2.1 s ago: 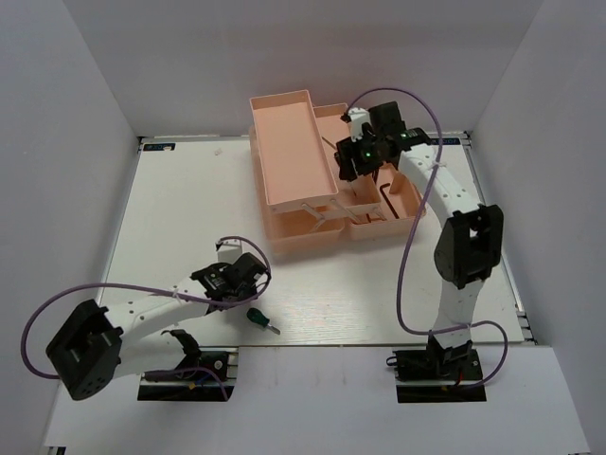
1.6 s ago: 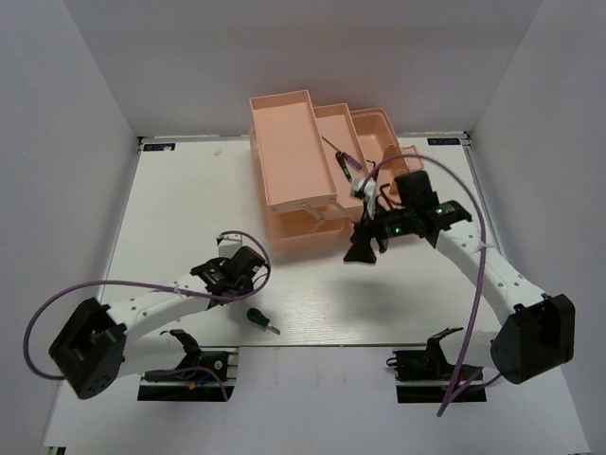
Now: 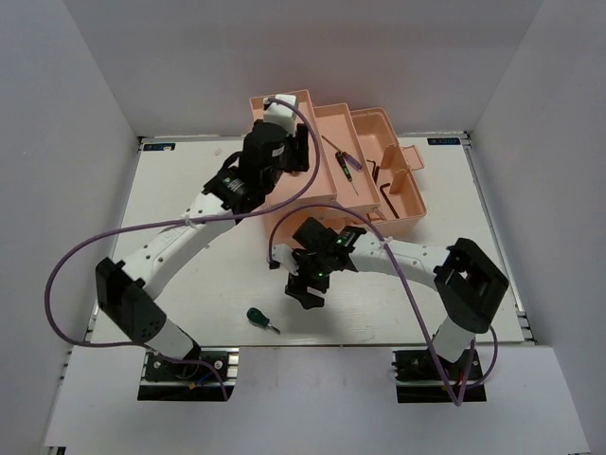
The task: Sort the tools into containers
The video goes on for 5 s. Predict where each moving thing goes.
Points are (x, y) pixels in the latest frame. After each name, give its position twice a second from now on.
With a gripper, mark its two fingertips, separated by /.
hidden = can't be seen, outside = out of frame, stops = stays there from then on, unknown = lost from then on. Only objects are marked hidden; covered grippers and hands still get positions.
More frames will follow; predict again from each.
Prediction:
stubby green screwdriver: (261, 319) (261, 319) (261, 319) (266, 317) hidden hidden hidden (277, 173) stops
stubby green screwdriver with orange cap: (298, 163) (298, 163) (298, 163) (298, 163) (298, 163) hidden hidden (315, 156) stops
robot's left gripper: (281, 143)/(304, 146) (182, 227)/(209, 221) (169, 255)/(194, 248) (166, 259)/(191, 252) (161, 259)/(185, 251) (163, 261)/(188, 253) (169, 261)/(194, 253) (171, 260)/(196, 253) (170, 260)/(196, 254) (170, 260)/(196, 253) (207, 269)/(226, 262)
robot's right gripper: (304, 307)/(307, 282) (270, 317)/(275, 291) (250, 324)/(258, 300) (259, 318)/(262, 306) (235, 250)/(239, 237) (249, 174)/(258, 162) (268, 167)/(288, 142) (284, 212)/(284, 210) (298, 248)/(298, 230) (293, 249)/(293, 231) (293, 241)/(293, 238)

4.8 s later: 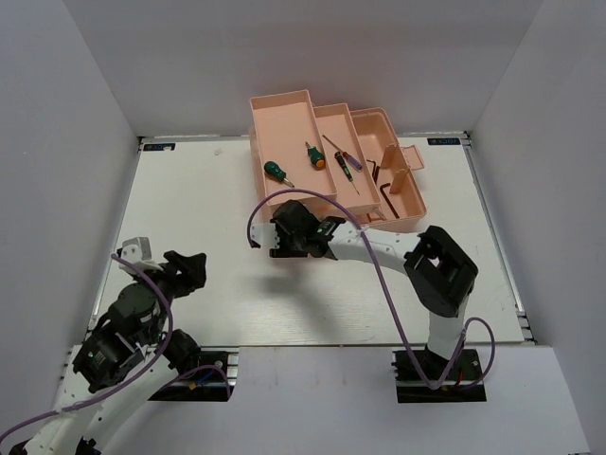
pink plastic toolbox: (331, 177) (334, 183) (336, 186) (341, 191) (345, 191) (349, 190) (351, 188) (351, 187) (355, 185) (371, 176) (387, 181)
stubby green screwdriver: (277, 173) (281, 184) (294, 169) (324, 170) (340, 175) (348, 172) (356, 171) hidden (365, 172) (383, 173) (399, 185)
stubby green screwdriver with orange cap: (315, 156) (319, 167) (336, 159) (345, 164) (361, 168) (366, 165) (371, 164) hidden (379, 165) (398, 169) (413, 182)
thin black and green screwdriver: (346, 171) (349, 178) (359, 180) (370, 190) (381, 190) (387, 190) hidden hidden hidden hidden hidden
robot's left gripper: (180, 259)/(204, 253) (233, 275)/(238, 271) (246, 277)/(252, 273) (263, 251)/(272, 243) (275, 243)/(282, 234) (279, 238)/(286, 230) (283, 231)/(289, 222) (284, 228)/(290, 219) (289, 215)/(296, 207) (308, 174)/(315, 168) (341, 172)/(347, 169)
robot's right gripper: (292, 246)/(292, 230) (296, 251)/(296, 250) (284, 243)/(284, 242) (290, 251)/(290, 250) (292, 260)/(294, 247) (296, 255)/(300, 238) (289, 231)/(295, 211) (379, 109)/(380, 109) (470, 186)/(470, 186) (423, 215)/(424, 215) (427, 211)/(427, 211)

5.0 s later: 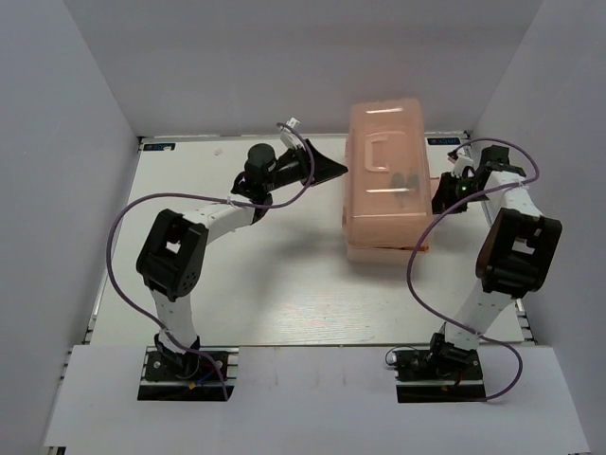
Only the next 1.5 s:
pink plastic toolbox: (387, 181) (390, 185) (383, 186) (372, 187)
stubby green screwdriver: (399, 185) (399, 186) (392, 186) (381, 187)
stubby green screwdriver with orange cap: (413, 182) (413, 182) (406, 181) (394, 180)
robot's left gripper: (341, 172)/(346, 169) (312, 166)/(324, 165) (315, 222)/(328, 221) (314, 215)/(328, 215)
robot's right gripper: (426, 212)/(426, 212) (443, 190)/(454, 191) (420, 171)/(431, 170) (404, 174)/(414, 172)

